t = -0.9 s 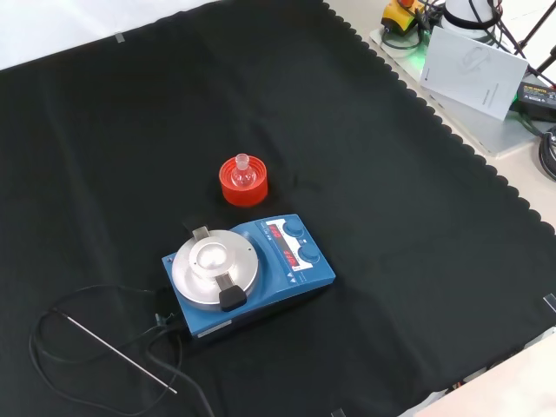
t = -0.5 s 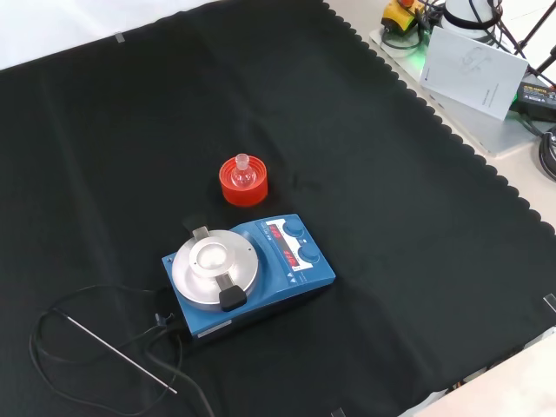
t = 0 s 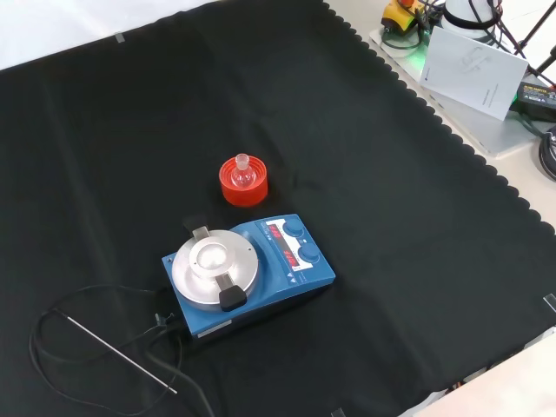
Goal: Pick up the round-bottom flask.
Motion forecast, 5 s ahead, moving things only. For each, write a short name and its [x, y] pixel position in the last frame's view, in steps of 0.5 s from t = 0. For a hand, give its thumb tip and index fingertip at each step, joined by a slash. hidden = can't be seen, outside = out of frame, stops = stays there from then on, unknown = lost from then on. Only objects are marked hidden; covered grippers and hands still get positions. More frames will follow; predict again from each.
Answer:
white five-fingered robot hand: outside outside outside outside [241, 60]/[188, 57] [231, 80]/[179, 80] [227, 100]/[177, 102] [233, 114]/[184, 120] [244, 126]/[196, 135] [253, 138]/[207, 148] [256, 145]/[212, 156]

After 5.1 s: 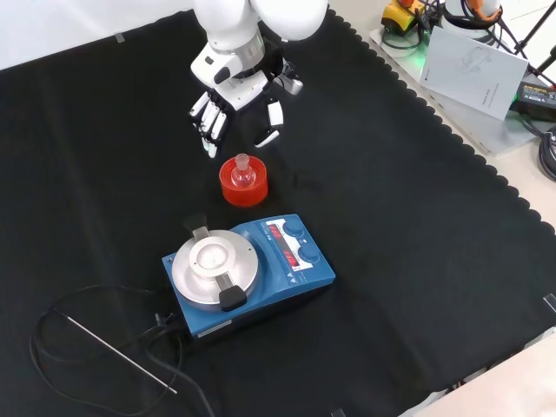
white five-fingered robot hand: [256, 147]/[213, 157] [255, 149]/[217, 159] [256, 155]/[217, 164] [256, 159]/[217, 168] [256, 162]/[219, 170] [255, 162]/[222, 169] [255, 162]/[226, 168] [254, 163]/[227, 168] [252, 163]/[232, 166] [250, 161]/[231, 162] [248, 160]/[230, 157]

